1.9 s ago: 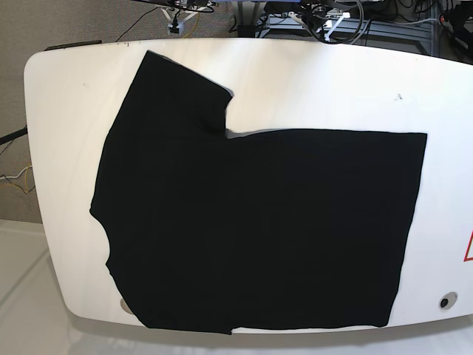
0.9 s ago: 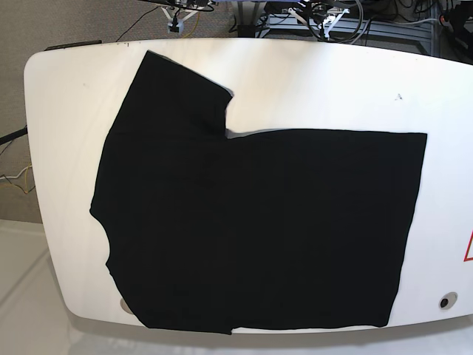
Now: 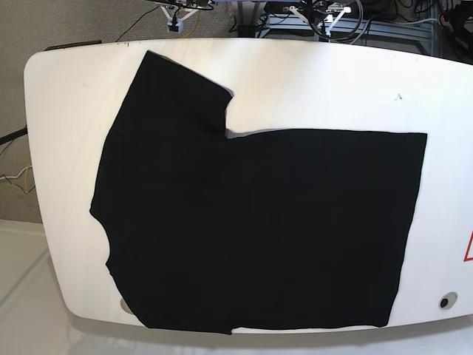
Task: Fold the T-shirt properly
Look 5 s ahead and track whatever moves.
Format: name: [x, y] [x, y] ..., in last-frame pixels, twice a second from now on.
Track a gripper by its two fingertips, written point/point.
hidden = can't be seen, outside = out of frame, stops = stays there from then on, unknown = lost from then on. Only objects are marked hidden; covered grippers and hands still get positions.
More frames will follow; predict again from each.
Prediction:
robot's left gripper: [312, 24]/[311, 24] [315, 22]/[308, 22] [313, 26]/[312, 26] [313, 27]/[312, 27] [320, 18]/[315, 18] [336, 4]/[335, 4] [342, 1]/[341, 1] outside outside outside [369, 7]/[368, 7]
robot's right gripper: [191, 5]/[190, 5] [191, 6]/[190, 5] [191, 5]/[190, 5] [191, 5]/[190, 5] outside outside outside outside outside outside [140, 4]/[140, 4]

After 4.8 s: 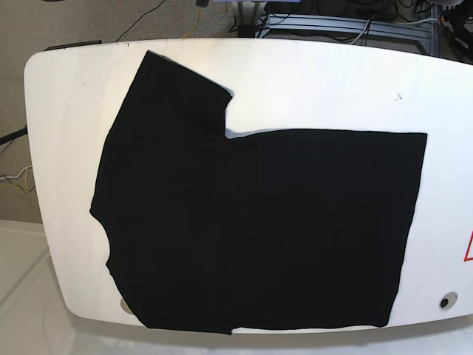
robot's left gripper: outside [365, 12]/[364, 11] [364, 30]/[363, 30] [379, 53]/[372, 51] [396, 67]/[386, 64] [395, 72]/[380, 69] [397, 80]/[380, 77] [403, 85]/[384, 81] [420, 104]/[402, 103] [421, 110]/[403, 108] [419, 111]/[401, 108]
robot's right gripper: outside [132, 15]/[131, 15] [125, 40]/[124, 40] [140, 65]/[139, 65] [141, 87]/[129, 87] [130, 86]/[117, 85] [135, 95]/[123, 94] [141, 96]/[130, 96] [143, 98]/[132, 97] [147, 103]/[135, 101] [148, 104]/[137, 102]

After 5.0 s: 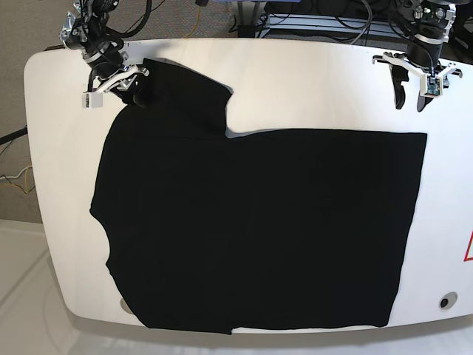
robot's left gripper: [419, 111]/[401, 108] [449, 111]/[433, 112] [449, 119]/[432, 118] [454, 134]/[436, 133] outside/[462, 128] outside/[472, 126] [467, 115]/[461, 124] [452, 125]/[443, 132] [438, 131]/[428, 136] [426, 133]/[421, 135] [422, 135]/[420, 136]
robot's right gripper: [148, 104]/[137, 102] [153, 104]/[142, 103] [152, 103]/[142, 103] [146, 103]/[145, 102] stops

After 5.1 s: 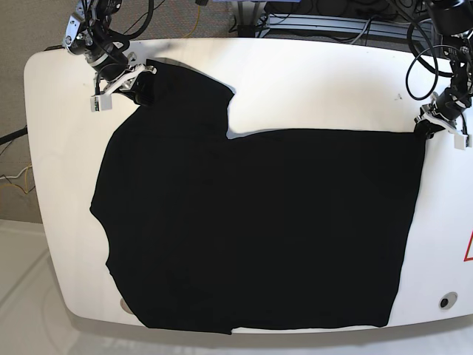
black T-shirt: [250, 215] [250, 215] [250, 215] [249, 215] [248, 212] [237, 199] [228, 189] stops
robot's left gripper: [422, 135]/[420, 136] [420, 137]/[417, 138] [418, 137]/[417, 137] [414, 134]/[414, 134] [421, 136]/[420, 136] [433, 119]/[433, 119] [433, 101]/[432, 101] [435, 107]/[434, 107] [438, 98]/[425, 98] [436, 101]/[422, 100] [427, 100]/[414, 98]
robot's right gripper: [149, 102]/[148, 102] [149, 102]/[148, 102] [149, 102]/[148, 102] [144, 100]/[143, 100] [136, 91]/[135, 91] [114, 77]/[113, 77] [105, 62]/[104, 62] [100, 69]/[99, 69] [102, 73]/[101, 73] stops

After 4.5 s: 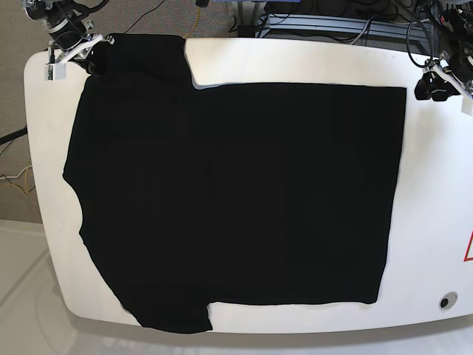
robot's left gripper: [435, 101]/[421, 100] [427, 100]/[413, 98] [417, 97]/[404, 97] [409, 98]/[396, 98] [405, 95]/[391, 93] [387, 91]/[375, 88] [381, 93]/[381, 93] [380, 93]/[380, 93] [387, 88]/[381, 86] [400, 87]/[383, 81] [401, 86]/[385, 80]

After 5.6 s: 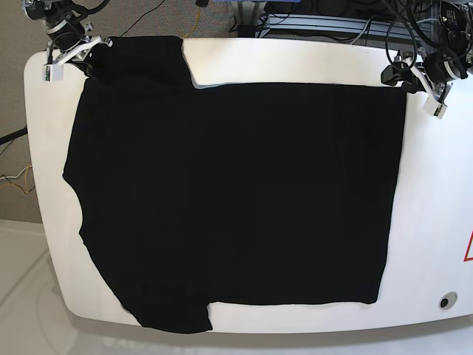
robot's left gripper: [403, 90]/[385, 84] [398, 89]/[380, 82] [394, 92]/[383, 88] [422, 83]/[406, 78] [421, 82]/[404, 77] [421, 93]/[404, 88] [414, 95]/[398, 92] [388, 101]/[372, 96] [381, 106]/[366, 101] [382, 107]/[367, 103] [374, 103]/[373, 103]

